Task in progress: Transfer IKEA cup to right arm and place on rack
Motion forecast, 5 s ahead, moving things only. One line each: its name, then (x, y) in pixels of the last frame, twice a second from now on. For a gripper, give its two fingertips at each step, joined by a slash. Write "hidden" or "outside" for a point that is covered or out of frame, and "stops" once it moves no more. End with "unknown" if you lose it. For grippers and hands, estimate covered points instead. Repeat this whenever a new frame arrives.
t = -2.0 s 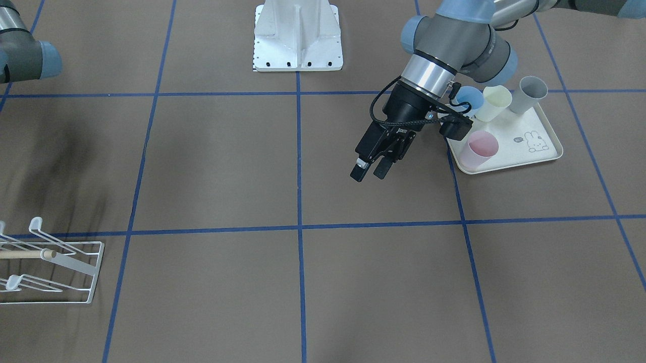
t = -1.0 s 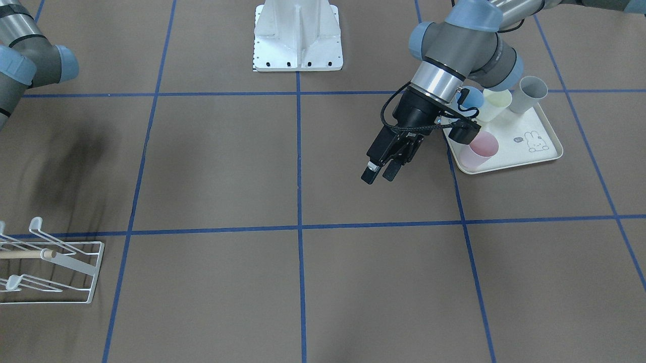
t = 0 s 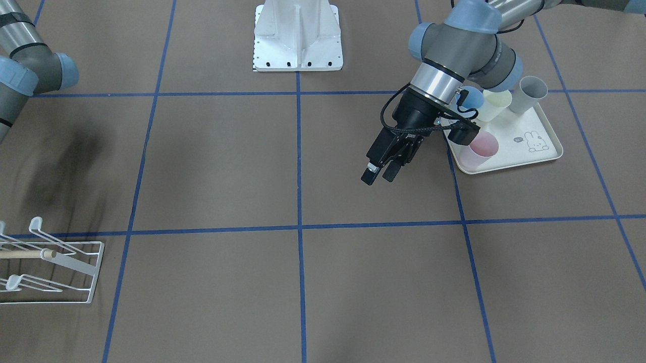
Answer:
pink cup: (478, 149) (478, 149) (478, 149) (478, 149) (478, 149) (478, 149) (478, 149) (478, 149) (478, 149) (484, 146) (490, 143)
robot's left gripper: (386, 180)/(367, 182) (387, 180)/(367, 182) (387, 179)/(367, 180) (450, 182)/(428, 186) (526, 155)/(495, 158) (537, 141)/(502, 145) (512, 137)/(479, 141) (515, 138)/(483, 141) (504, 141)/(480, 144) (489, 141)/(482, 142) (498, 137)/(497, 137)
robot's right gripper: outside outside outside outside (54, 186)/(25, 190) (131, 158)/(107, 168) (158, 153)/(134, 163) (164, 153)/(139, 164) stops

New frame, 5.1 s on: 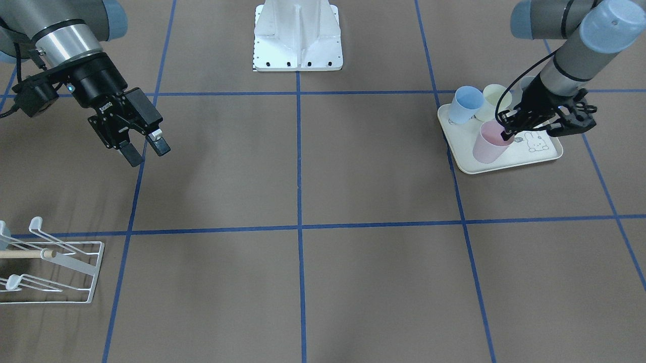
pink cup: (492, 142) (464, 147) (436, 153) (409, 158) (379, 144) (349, 127) (332, 120) (323, 120) (313, 119) (305, 116) (303, 116)
robot's left gripper: (504, 138)/(503, 138) (506, 154)/(505, 154) (451, 167)/(451, 167) (407, 154)/(407, 154) (388, 137)/(389, 137) (339, 117)/(340, 117) (324, 120)/(325, 120) (318, 118)/(318, 118) (311, 114)/(312, 114) (304, 112)/(304, 112) (298, 111)/(298, 111)
robot's right gripper: (165, 154)/(140, 165) (175, 149)/(152, 161) (197, 139)/(180, 151) (257, 108)/(242, 124) (292, 97)/(280, 114) (303, 110)/(290, 126) (306, 114)/(292, 128) (306, 116)/(293, 130) stops

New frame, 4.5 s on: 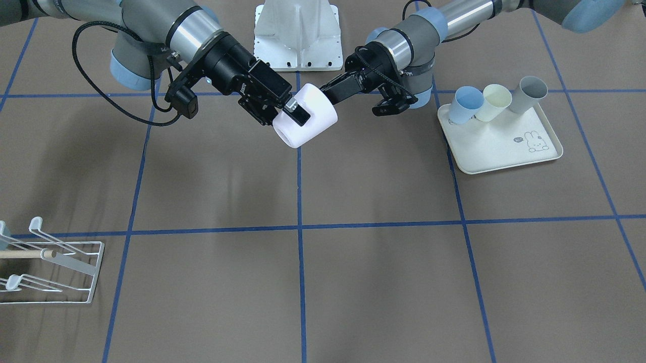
pink cup: (305, 116) (303, 116) (300, 115) (240, 149) (160, 195) (76, 245) (22, 277) hidden hidden hidden hidden
robot's left gripper: (303, 112)/(304, 112) (298, 111)/(298, 111) (294, 111)/(304, 108) (297, 109)/(312, 100) (300, 122)/(304, 109) (326, 150)/(307, 140) (353, 154)/(323, 148) (360, 152)/(328, 148) stops
robot's right gripper: (306, 120)/(292, 133) (306, 121)/(293, 133) (305, 126)/(295, 136) (268, 150)/(259, 161) (159, 210)/(148, 219) (32, 279)/(5, 277) outside outside outside outside outside

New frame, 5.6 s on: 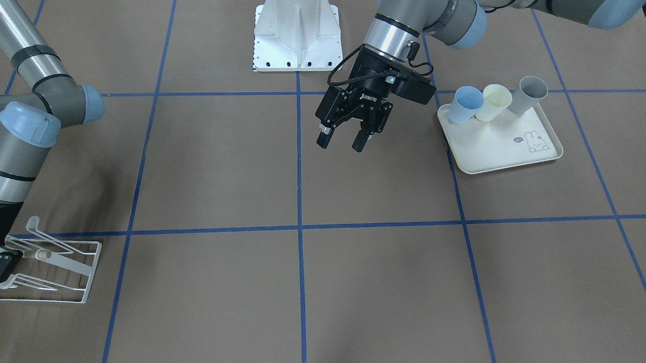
robot's left gripper: (356, 150)/(323, 146) (355, 150)/(323, 146) (355, 150)/(323, 146) (355, 150)/(323, 145) (370, 149)/(337, 145) (429, 139)/(392, 140) (511, 116)/(471, 118) (579, 97)/(539, 97) (594, 97)/(559, 97) (595, 87)/(562, 88) (587, 86)/(554, 86)
robot's right gripper: outside outside outside outside outside (49, 230)/(13, 231) (119, 184)/(95, 191) (190, 155)/(166, 166) (208, 152)/(183, 163) stops

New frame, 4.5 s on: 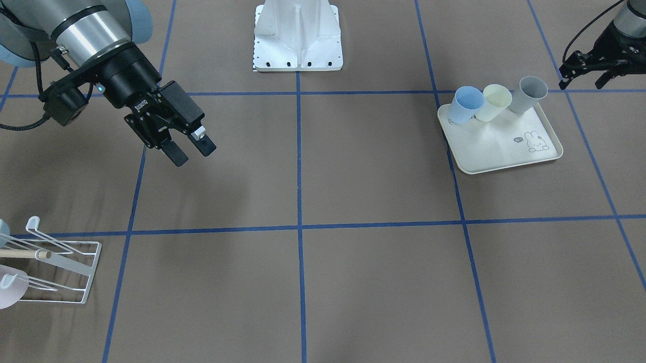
grey cup: (528, 95) (528, 95) (528, 95) (528, 95) (528, 95) (528, 95) (532, 96) (530, 103) (501, 131) (472, 159) (441, 181)
robot's left gripper: (595, 87)/(562, 88) (586, 86)/(554, 86) (571, 86)/(539, 86) (567, 93)/(536, 93) (561, 95)/(534, 95) (554, 96)/(536, 95) (544, 95)/(543, 95) (559, 96)/(558, 96) (579, 134)/(578, 134) (550, 171)/(550, 171) (449, 169)/(449, 169)
robot's right gripper: (210, 152)/(185, 162) (210, 153)/(185, 163) (210, 154)/(185, 164) (209, 156)/(184, 165) (211, 158)/(186, 167) (214, 158)/(188, 167) (214, 162)/(188, 171) (213, 164)/(188, 173) (214, 164)/(189, 172) (215, 163)/(191, 171) (229, 147)/(209, 159)

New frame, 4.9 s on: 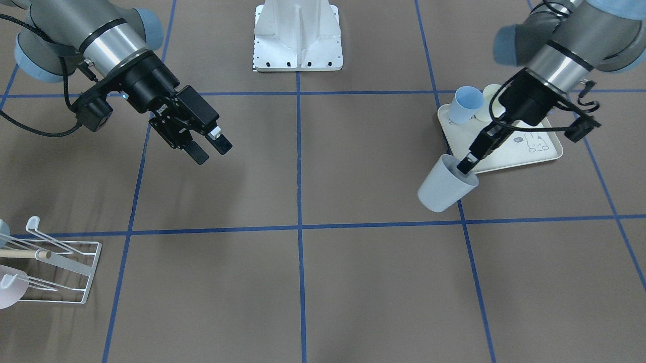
grey cup: (447, 184) (396, 164) (346, 145) (338, 156) (327, 160) (309, 151) (296, 146) (287, 143) (279, 140) (279, 141) (247, 154)
robot's left gripper: (460, 170)/(460, 170) (386, 150)/(386, 150) (355, 138)/(355, 138) (349, 154)/(350, 153) (331, 151)/(331, 151) (315, 143)/(315, 143) (300, 138)/(301, 137) (286, 131)/(286, 131) (286, 133)/(287, 133) (284, 132)/(287, 130) (289, 131)/(298, 120)
robot's right gripper: (227, 150)/(206, 160) (243, 130)/(226, 146) (260, 136)/(249, 153) (256, 150)/(252, 166) (269, 142)/(267, 160) (271, 141)/(270, 158) (274, 142)/(272, 158) (276, 144)/(274, 160) (277, 145)/(275, 160) (279, 149)/(277, 161) (257, 165)/(256, 178)

